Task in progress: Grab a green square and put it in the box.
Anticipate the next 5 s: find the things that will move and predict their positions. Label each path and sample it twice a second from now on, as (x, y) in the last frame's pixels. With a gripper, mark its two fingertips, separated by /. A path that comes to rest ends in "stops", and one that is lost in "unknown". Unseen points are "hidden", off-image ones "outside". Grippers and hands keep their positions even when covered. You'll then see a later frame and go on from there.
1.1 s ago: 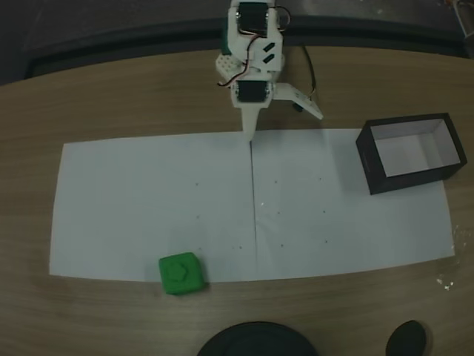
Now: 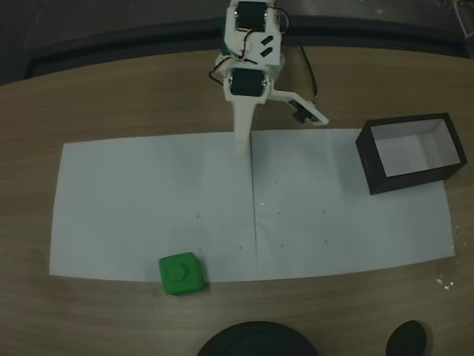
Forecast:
green cube: (181, 274) (181, 274) (181, 274) (181, 274) (181, 274) (180, 274) (179, 274) (180, 276) (181, 275) (270, 219) (418, 124)
white robot gripper: (241, 153)/(241, 156) (213, 148)/(206, 148) (195, 200)/(178, 236) (182, 257)/(169, 296) (186, 259)/(175, 302) (187, 257)/(177, 299) (187, 256)/(180, 295) (188, 260)/(183, 297) (188, 263)/(184, 294) (268, 206)/(278, 228) (401, 113)/(435, 118)

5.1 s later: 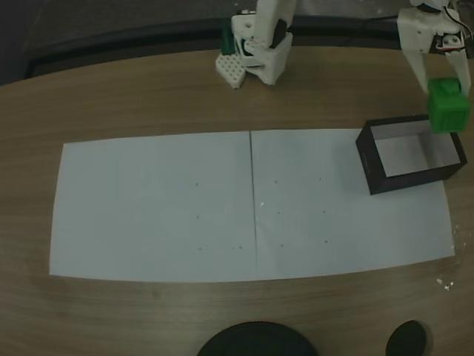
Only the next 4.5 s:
green cube: (448, 105) (433, 123) (423, 112) (425, 117) (428, 133) (431, 143) stops
white robot gripper: (427, 94)/(466, 96) (416, 111)/(450, 116) (408, 101)/(441, 105) (409, 106)/(443, 111) (411, 114)/(449, 125) (391, 113)/(412, 118) outside outside outside (260, 145)/(260, 148)

